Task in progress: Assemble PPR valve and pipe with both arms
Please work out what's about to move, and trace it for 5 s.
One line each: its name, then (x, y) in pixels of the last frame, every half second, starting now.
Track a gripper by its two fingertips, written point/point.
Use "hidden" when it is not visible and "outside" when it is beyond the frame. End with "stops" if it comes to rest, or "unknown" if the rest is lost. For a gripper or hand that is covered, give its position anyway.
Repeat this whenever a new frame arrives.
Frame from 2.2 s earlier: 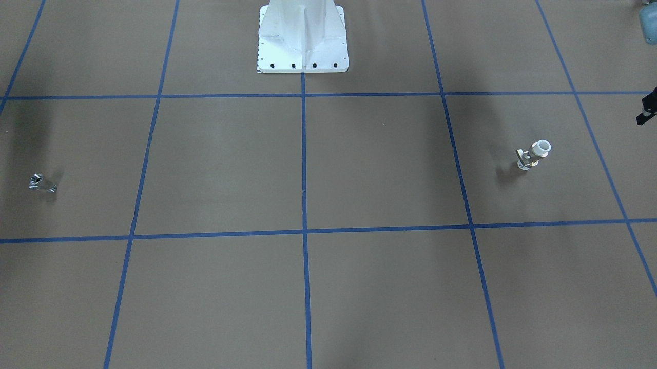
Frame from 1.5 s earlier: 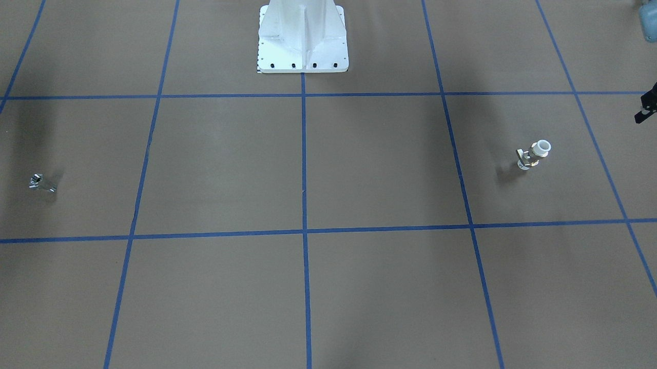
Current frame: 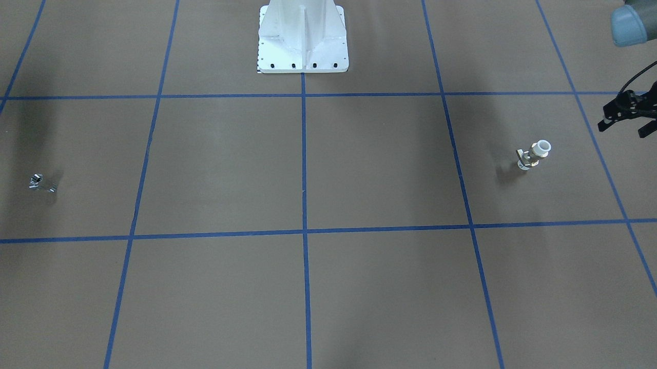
white PPR valve with brass body: (533, 155) (533, 155) (533, 155) (533, 155) (533, 155) (524, 153) (504, 150) hidden hidden hidden hidden
robot's left gripper: (639, 135)/(601, 129) (576, 140)/(542, 134) (559, 144)/(525, 139) (561, 148)/(526, 144) (558, 152)/(526, 149) (547, 153)/(533, 151) (532, 144)/(519, 143) (456, 143)/(442, 143) (366, 162)/(351, 162) (319, 195)/(303, 196) (315, 197)/(300, 197)

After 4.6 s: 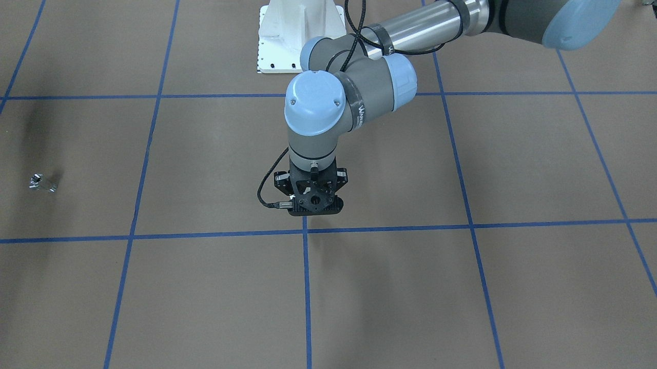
robot's left gripper: (318, 197)/(302, 197) (315, 196)/(300, 197) (314, 195)/(299, 195) (312, 192)/(297, 193) (311, 191)/(296, 192) (311, 191)/(297, 191) (313, 190)/(295, 191) (317, 188)/(283, 188) (364, 162)/(324, 161) (416, 143)/(376, 139) (421, 142)/(381, 138)
robot's right gripper: outside outside outside outside outside outside outside outside outside (42, 166)/outside (52, 173)/(10, 182)

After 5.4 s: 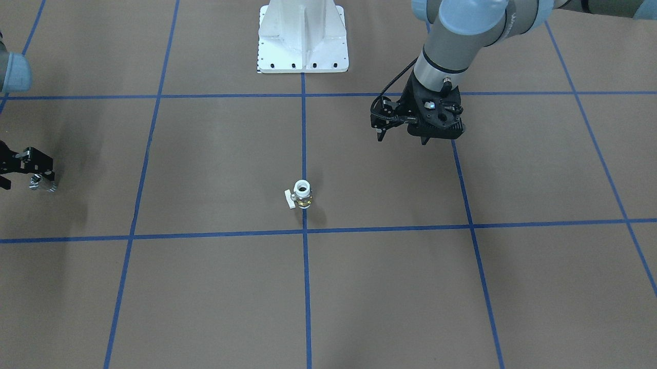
small chrome pipe fitting: (42, 183) (42, 183) (42, 183) (46, 184) (50, 184) (63, 187) (128, 205) (189, 202) (248, 194) (301, 186) (300, 183)
robot's left gripper: (421, 142)/(381, 138) (421, 142)/(381, 138) (421, 143)/(381, 139) (421, 143)/(381, 139) (422, 142)/(382, 138) (423, 141)/(383, 137) (440, 141)/(400, 136) (475, 150)/(434, 143) (500, 155)/(460, 148) (506, 156)/(465, 148) (506, 156)/(465, 148)
robot's right gripper: (58, 174)/(19, 181) (61, 174)/(24, 181) (63, 176)/(28, 182) (63, 176)/(31, 181) (58, 176)/(38, 180) (67, 177)/(57, 180) (123, 199)/(112, 200) (225, 193)/(214, 191) (298, 183)/(287, 181) (311, 182)/(299, 180) (307, 180)/(296, 177)

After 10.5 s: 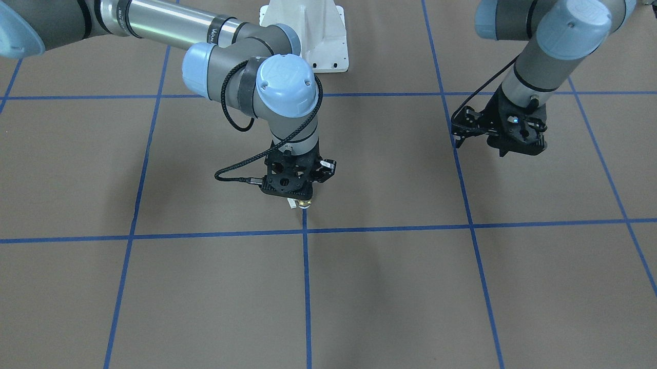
robot's left gripper: (498, 153)/(458, 145) (499, 153)/(458, 145) (498, 153)/(458, 144) (499, 151)/(459, 142) (510, 145)/(469, 137) (567, 136)/(524, 127) (638, 139)/(594, 129) outside/(630, 128) outside/(640, 127) stops
robot's right gripper: (312, 185)/(298, 182) (315, 186)/(296, 182) (324, 184)/(291, 179) (310, 176)/(269, 170) (199, 162)/(157, 160) (66, 162)/(20, 164) outside outside outside stops

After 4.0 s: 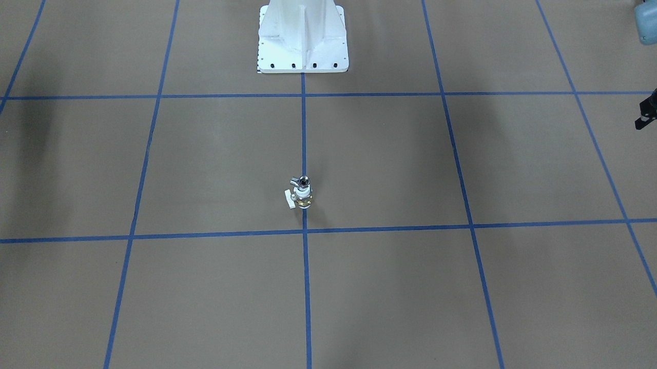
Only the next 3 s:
robot's left gripper: outside/(641, 126) outside/(641, 127) outside/(643, 127) outside/(651, 128) stops

